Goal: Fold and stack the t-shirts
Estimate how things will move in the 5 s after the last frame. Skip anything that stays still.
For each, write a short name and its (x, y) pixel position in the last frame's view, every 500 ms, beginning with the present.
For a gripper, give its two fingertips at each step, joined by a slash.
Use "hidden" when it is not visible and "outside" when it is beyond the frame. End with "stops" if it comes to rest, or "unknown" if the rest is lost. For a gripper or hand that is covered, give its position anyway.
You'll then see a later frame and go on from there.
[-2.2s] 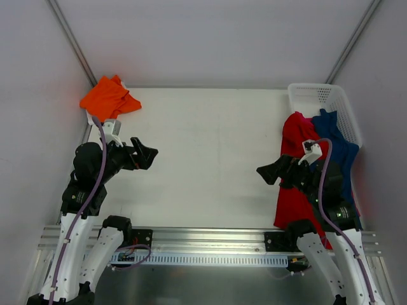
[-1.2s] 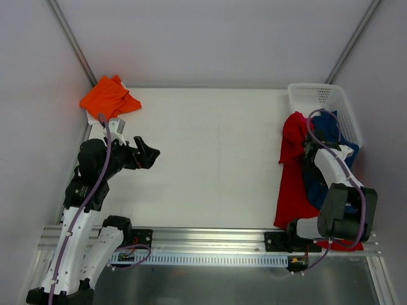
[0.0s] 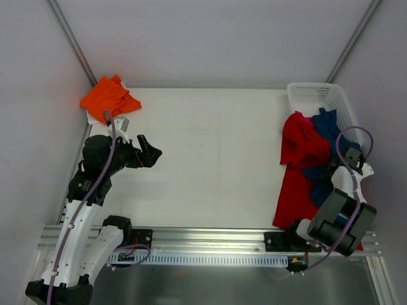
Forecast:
blue t-shirt: (331, 162) (331, 156) (312, 175) (312, 175) (312, 175) (312, 175) (312, 175) (312, 175) (312, 175) (309, 171) (283, 147)
red t-shirt: (307, 187) (298, 168) (290, 166) (290, 166) (290, 166) (290, 166) (290, 166) (290, 166) (290, 166) (290, 166) (294, 166)
robot's right gripper: (328, 186)/(328, 186) (340, 152)/(340, 152) (330, 152)/(331, 152) (293, 180)/(308, 195) (294, 189)/(294, 189) (288, 183)/(300, 195) (290, 183)/(302, 195) (290, 184)/(301, 196) (295, 194)/(296, 195) (299, 185)/(299, 185) (249, 112)/(249, 112)

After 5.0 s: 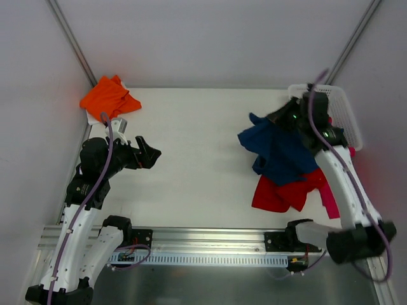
blue t-shirt: (286, 147) (244, 143) (201, 139) (182, 137) stops
red t-shirt: (294, 166) (295, 166) (295, 165) (296, 165) (296, 165) (297, 165) (300, 163) (303, 155) (307, 134) (314, 108) (332, 100)
robot's right gripper: (268, 117)/(268, 117) (155, 130)/(155, 130) (164, 137)/(179, 142) (236, 150)/(257, 158) (259, 183)/(277, 192) (270, 196)/(273, 197) (273, 195)/(273, 195) (313, 129)/(313, 129) (329, 93)/(329, 93) (344, 36)/(344, 36) (378, 35)/(378, 35)

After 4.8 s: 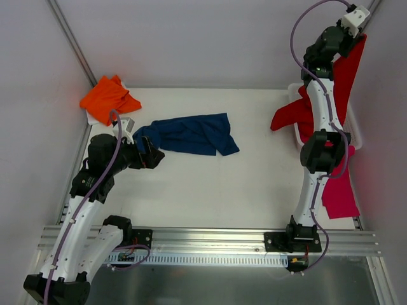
blue t-shirt: (182, 137) (182, 137) (182, 137) (182, 137) (182, 137) (182, 137) (182, 137) (182, 137) (182, 137) (182, 135) (170, 130)
red t-shirt: (324, 98) (346, 104) (356, 113) (336, 129) stops
robot's left gripper: (144, 152)/(164, 153) (147, 153)/(167, 155) (147, 153)/(167, 155) (146, 153)/(166, 155) (143, 152)/(164, 154) (142, 141)/(164, 139) (140, 123)/(162, 119) (140, 131)/(160, 128) (146, 131)/(155, 130) (149, 127)/(150, 127) (151, 93)/(152, 93)
robot's right gripper: (364, 36)/(364, 36) outside outside (321, 21)/(343, 33) (252, 81)/(273, 89) (234, 154)/(255, 158) (236, 153)/(257, 157) (238, 161)/(259, 165) (240, 162)/(261, 166) (239, 165)/(260, 169) (226, 157)/(247, 160)

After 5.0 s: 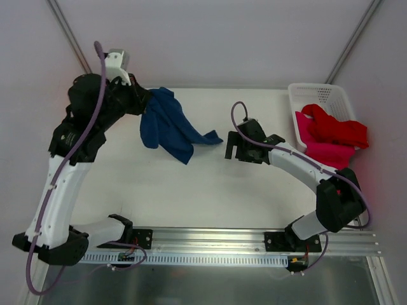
blue t-shirt: (171, 126) (167, 169) (178, 196) (144, 263) (155, 218) (206, 172) (216, 160) stops
robot's left gripper: (151, 92)/(152, 92) (167, 126)/(167, 126) (148, 194)/(148, 195) (164, 207)/(163, 210) (188, 161)/(188, 162) (195, 113)/(195, 113) (189, 123)/(194, 126) (191, 134)/(212, 144) (186, 175)/(206, 181) (202, 184)/(219, 184) (210, 185)/(216, 185)
robot's right gripper: (227, 156)/(248, 160) (225, 159)/(245, 162) (225, 160)/(246, 162) (235, 157)/(256, 159) (236, 159)/(258, 161) (236, 161)/(257, 164) (241, 163)/(262, 167) (236, 165)/(257, 168) (241, 170)/(263, 173) (245, 175)/(267, 178) (246, 177)/(268, 180)

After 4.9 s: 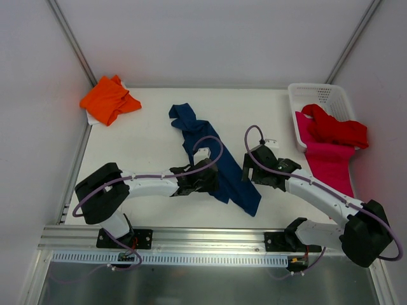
robot's left gripper: (209, 185)/(218, 185) (211, 185)/(214, 185) (209, 181)/(209, 181) (210, 147)/(210, 148) (198, 121)/(199, 121) (184, 105)/(184, 105) stops
robot's right gripper: (246, 176)/(269, 179) (246, 178)/(269, 181) (247, 179)/(269, 182) (247, 180)/(269, 183) (244, 182)/(266, 184) (224, 179)/(248, 178) (226, 199)/(248, 198) (224, 213)/(247, 210) (230, 216)/(253, 214) (227, 214)/(249, 211) (230, 213)/(243, 211)

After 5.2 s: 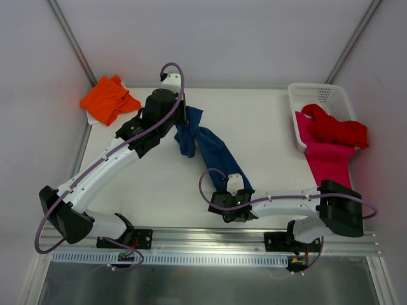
blue t-shirt: (215, 159) (214, 161) (208, 150) (224, 160) (203, 194) (248, 212) (247, 217) stops
robot's left gripper: (185, 107)/(185, 107) (184, 110)/(184, 110) (176, 103)/(177, 103) (124, 111)/(125, 112) (118, 143)/(118, 144) (197, 119)/(198, 120) (202, 164)/(220, 170) (192, 205)/(208, 209) (210, 195)/(223, 195) (207, 192)/(220, 191) (212, 204)/(223, 204)
robot's right gripper: (231, 213)/(240, 212) (237, 214)/(237, 214) (246, 172)/(246, 172) (331, 123)/(331, 123) (356, 134)/(356, 134) (299, 134)/(299, 134) (290, 140)/(290, 140) (285, 146)/(285, 146) (291, 151)/(291, 151) (293, 153)/(293, 153) (295, 154)/(295, 154)

